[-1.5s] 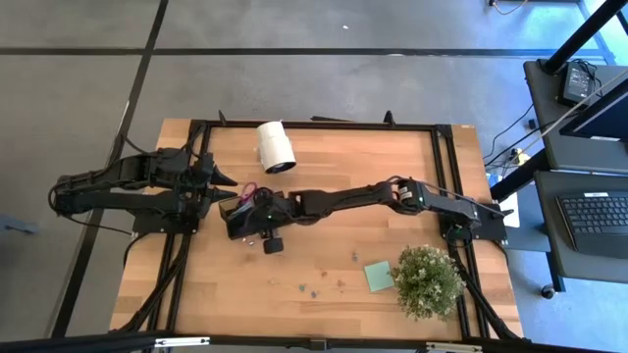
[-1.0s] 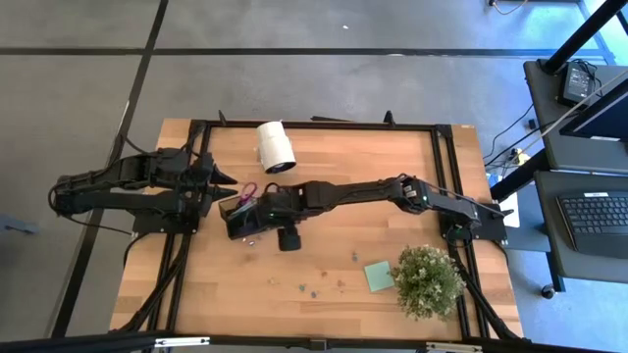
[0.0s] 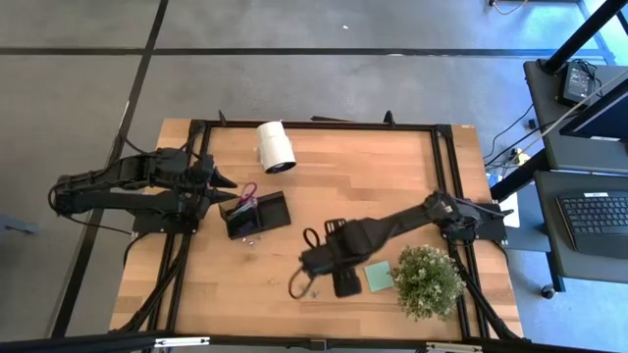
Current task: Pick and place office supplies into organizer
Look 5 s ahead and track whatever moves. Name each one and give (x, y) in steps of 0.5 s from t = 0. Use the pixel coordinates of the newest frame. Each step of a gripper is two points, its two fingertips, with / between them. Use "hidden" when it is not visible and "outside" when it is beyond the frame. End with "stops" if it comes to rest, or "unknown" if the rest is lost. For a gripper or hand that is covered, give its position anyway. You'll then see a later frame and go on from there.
robot's right gripper: (338, 272)/(335, 254) (358, 284)/(356, 265) (359, 264)/(358, 246) (362, 257)/(358, 245) (368, 259)/(363, 247) (373, 266)/(367, 257) (370, 268)/(364, 259) (370, 269)/(363, 259) (372, 269)/(363, 259) (373, 273)/(364, 264) (375, 275)/(366, 266)

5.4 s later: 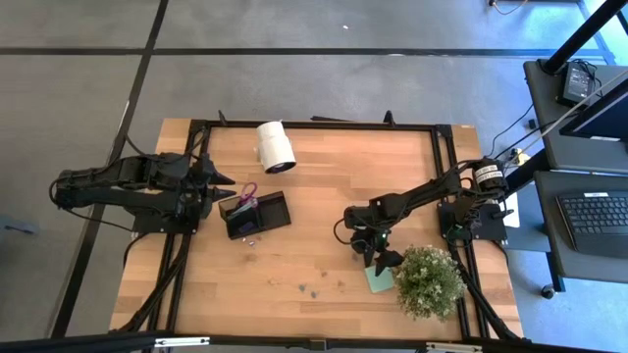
robot's left gripper: (235, 184)/(236, 193) (264, 200)/(261, 210) (300, 239)/(296, 249) (338, 268)/(335, 274) (358, 291)/(357, 293) (374, 297)/(374, 297) (377, 286)/(376, 286) (375, 285)/(375, 285) stops

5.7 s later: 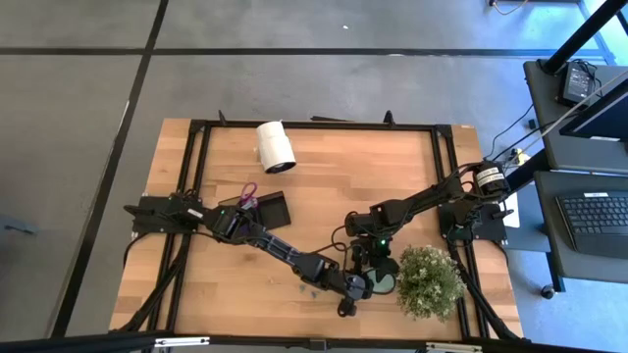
green sticky note pad: (381, 278) (381, 278) (381, 277) (381, 277) (380, 277) (377, 277) (365, 277) (362, 272) (340, 255) (308, 221) (287, 207)
robot's left gripper: (371, 281)/(371, 281) (371, 280)/(371, 280) (371, 279)/(371, 279) (371, 279)/(371, 279) (371, 278)/(371, 278) (363, 279)/(362, 281) (346, 281)/(343, 288) (316, 245)/(316, 255) (276, 213)/(277, 222) (253, 197)/(254, 204) (244, 191)/(245, 198)
robot's right gripper: (379, 284)/(374, 276) (378, 284)/(374, 275) (376, 282)/(372, 273) (375, 280)/(374, 276) (375, 278)/(374, 277) (372, 277)/(372, 277) (358, 278)/(358, 278) (360, 273)/(360, 273) (333, 257)/(333, 257) (304, 219)/(304, 219) (288, 206)/(288, 206)

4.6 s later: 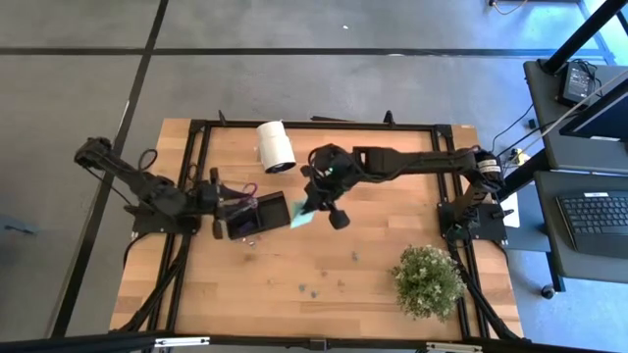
green sticky note pad: (302, 214) (283, 205) (276, 208) (270, 210) (271, 214) stops
robot's left gripper: (250, 196)/(251, 203) (244, 191)/(245, 198) (244, 191)/(245, 198) (244, 191)/(245, 198) (243, 192)/(244, 199) (243, 192)/(244, 199) (243, 192)/(244, 199) (243, 192)/(244, 199) (243, 193)/(244, 199) (243, 198)/(243, 205) (241, 218)/(240, 224)
robot's right gripper: (301, 214)/(301, 214) (283, 206)/(283, 206) (272, 213)/(272, 213) (269, 212)/(269, 212) (270, 217)/(270, 217) (268, 215)/(268, 214) (269, 215)/(266, 211) (272, 215)/(266, 204) (298, 223)/(294, 210) (334, 256)/(334, 242) (337, 267)/(336, 252)

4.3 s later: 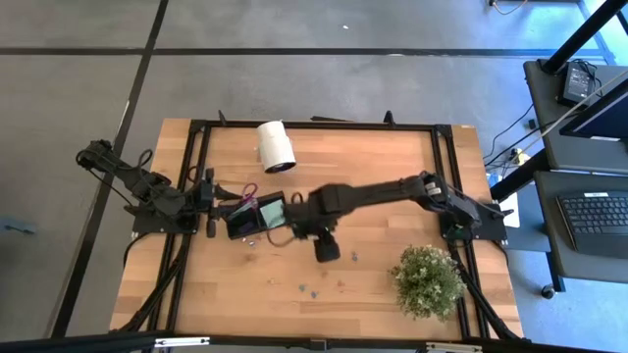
black desk organizer: (255, 215) (255, 215) (255, 215) (255, 215) (255, 215) (255, 215) (255, 215) (255, 213) (254, 211) (254, 207) (254, 202)
robot's left gripper: (243, 198)/(244, 205) (242, 214)/(241, 220) (242, 218)/(240, 225) (256, 232)/(253, 242) (253, 246)/(252, 254) (245, 242)/(245, 245) (243, 240)/(243, 240) (241, 236)/(241, 236) (240, 233)/(240, 233) (241, 227)/(241, 227) (237, 221)/(237, 221)
robot's right gripper: (320, 246)/(317, 233) (340, 266)/(339, 251) (334, 263)/(333, 249) (341, 234)/(341, 220) (341, 228)/(341, 214) (341, 226)/(340, 212) stops

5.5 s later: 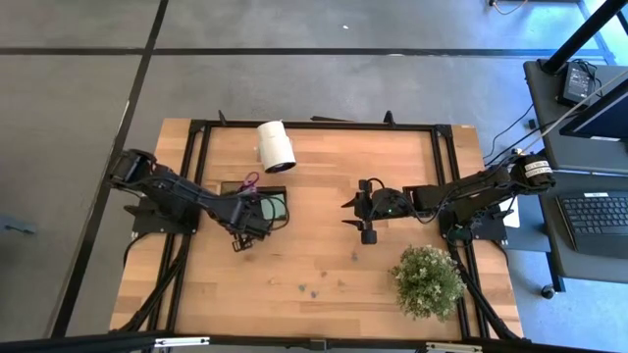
robot's left gripper: (238, 222)/(238, 222) (247, 224)/(247, 225) (247, 235)/(243, 242) (244, 235)/(240, 242) (248, 234)/(243, 241) (247, 236)/(242, 243) (246, 238)/(241, 244) (245, 238)/(242, 242) (245, 239)/(243, 242) (248, 227)/(246, 230) (241, 210)/(241, 213)

